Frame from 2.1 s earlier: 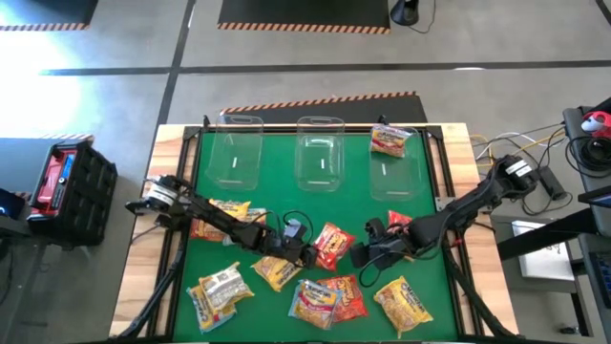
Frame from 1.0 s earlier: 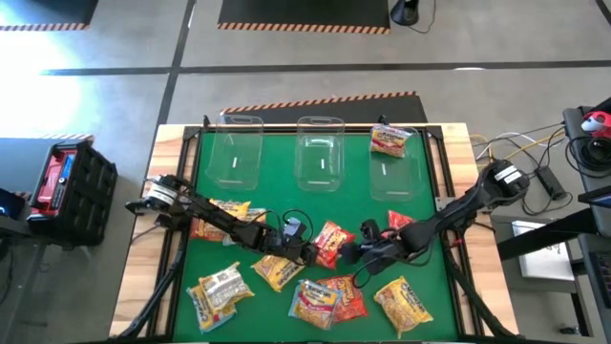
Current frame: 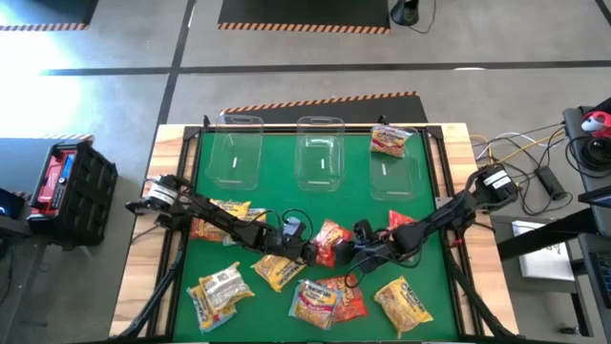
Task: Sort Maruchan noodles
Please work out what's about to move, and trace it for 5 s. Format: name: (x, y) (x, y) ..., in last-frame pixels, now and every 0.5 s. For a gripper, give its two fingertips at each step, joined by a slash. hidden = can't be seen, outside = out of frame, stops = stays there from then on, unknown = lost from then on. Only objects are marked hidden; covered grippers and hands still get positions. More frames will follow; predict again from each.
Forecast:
red ramen packet: (330, 243) (330, 242) (330, 242) (330, 242) (332, 240) (338, 216) (345, 171) (346, 145) (340, 138) (331, 136) (324, 135)
robot's left gripper: (314, 247)/(316, 248) (315, 247)/(317, 248) (315, 248)/(318, 250) (320, 248)/(322, 250) (321, 245)/(323, 247) (322, 238)/(324, 240) (323, 216)/(325, 217) (322, 189)/(324, 189) (308, 166)/(310, 167) (286, 158)/(289, 159) (285, 155)/(287, 157)
robot's right gripper: (332, 246)/(341, 243) (333, 244)/(340, 242) (335, 244)/(340, 242) (335, 245)/(339, 243) (339, 243)/(342, 240) (348, 218)/(351, 215) (355, 176)/(359, 172) (356, 148)/(359, 143) (346, 137)/(349, 131) (338, 134)/(339, 128) (335, 133)/(335, 127)

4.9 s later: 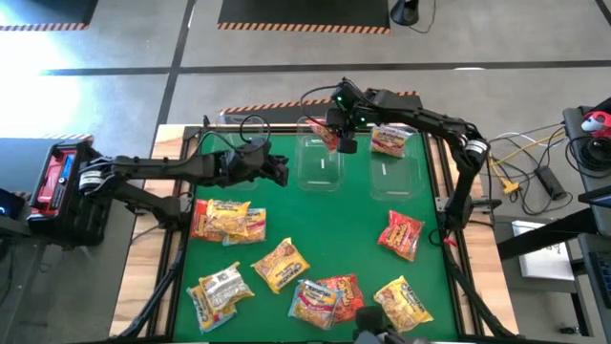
robot's left gripper: (285, 157)/(288, 158) (282, 149)/(285, 150) (279, 143)/(282, 144) (279, 143)/(282, 144) (279, 143)/(282, 144) (278, 144)/(281, 145) (281, 148)/(284, 149) (289, 165)/(292, 166) (295, 191)/(297, 193) (293, 219)/(295, 221) (293, 224)/(295, 226)
robot's right gripper: (336, 133)/(336, 127) (334, 138)/(334, 132) (334, 137)/(333, 132) (333, 137)/(333, 131) (333, 138)/(331, 131) (331, 124)/(331, 115) (329, 124)/(333, 117) (338, 169)/(342, 163) (355, 213)/(359, 205) (378, 270)/(383, 262) (402, 306)/(407, 298)

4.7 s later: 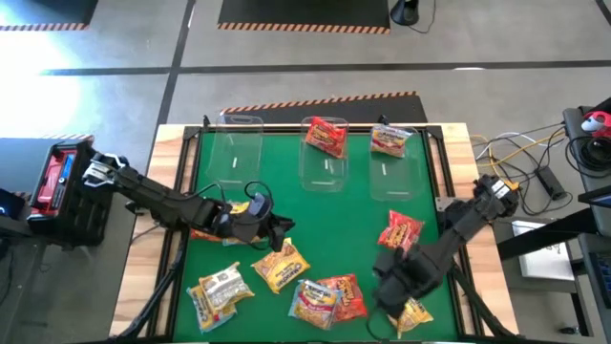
yellow ramen packet: (403, 306) (402, 306) (401, 306) (383, 288) (361, 267) (341, 233) (327, 226) (331, 226) (329, 226) (328, 229) (330, 234)
robot's right gripper: (400, 289)/(405, 281) (395, 317)/(399, 310) (407, 315)/(411, 308) (399, 304)/(402, 297) (371, 272)/(373, 265) (353, 236)/(355, 229) (337, 232)/(338, 224) (332, 236)/(338, 232) (333, 223)/(339, 222) (333, 230)/(338, 226) (329, 237)/(331, 229)

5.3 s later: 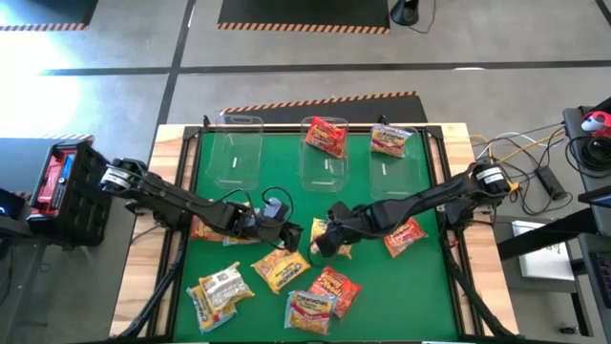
robot's left gripper: (300, 228)/(303, 230) (301, 230)/(304, 232) (302, 234)/(304, 236) (302, 235)/(304, 237) (302, 234)/(304, 235) (307, 238)/(309, 239) (317, 243)/(320, 245) (316, 236)/(322, 240) (320, 232)/(327, 236) stops
robot's right gripper: (326, 237)/(332, 233) (336, 243)/(342, 240) (338, 247)/(343, 242) (352, 248)/(357, 244) (347, 246)/(351, 242) (348, 246)/(351, 242) (348, 246)/(351, 242) (347, 246)/(351, 242) (345, 246)/(349, 242) (345, 245)/(348, 241) (343, 242)/(346, 238)

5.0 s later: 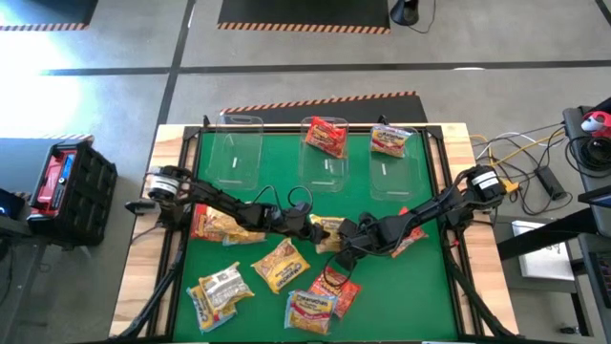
yellow ramen packet: (330, 234) (331, 234) (332, 231) (327, 218) (310, 187) (296, 155) (291, 139) (286, 124) (298, 119) (308, 117) (308, 113)
robot's left gripper: (323, 233)/(329, 235) (324, 233)/(328, 235) (324, 233)/(328, 235) (317, 214)/(321, 217) (301, 183)/(305, 186) (287, 153)/(290, 157) (277, 140)/(281, 144) (277, 129)/(280, 132) (284, 127)/(287, 130) (311, 127)/(315, 132) (304, 122)/(309, 127)
robot's right gripper: (343, 242)/(346, 238) (345, 246)/(348, 241) (352, 241)/(355, 236) (353, 230)/(357, 226) (341, 216)/(346, 211) (327, 174)/(330, 168) (330, 151)/(332, 148) (330, 141)/(330, 139) (332, 129)/(331, 126) (333, 125)/(331, 122) (339, 128)/(336, 123)

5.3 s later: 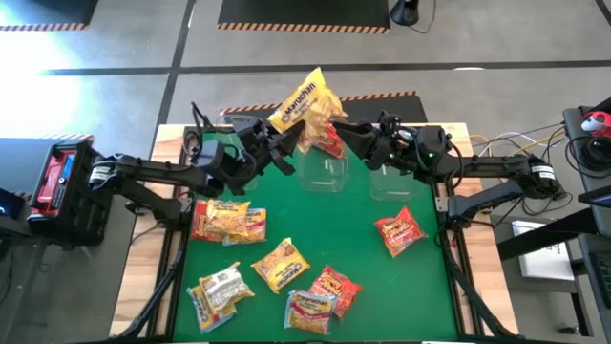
yellow ramen packet: (308, 111) (312, 110) (315, 109) (313, 110) (313, 114) (317, 125) (324, 145) (326, 158) (325, 164) stops
robot's left gripper: (300, 115)/(304, 120) (307, 117)/(310, 121) (309, 115)/(311, 119) (311, 118)/(313, 122) (312, 120)/(314, 125) (306, 132)/(310, 142) (295, 142)/(298, 156) (305, 154)/(308, 168) (316, 161)/(318, 175) stops
robot's right gripper: (338, 130)/(335, 123) (334, 129)/(331, 120) (331, 124)/(330, 113) (320, 124)/(319, 113) (320, 122)/(320, 116) (327, 121)/(327, 115) (329, 154)/(329, 147) (328, 166)/(328, 157) (327, 170)/(326, 161) (326, 175)/(325, 166) (340, 182)/(339, 167)

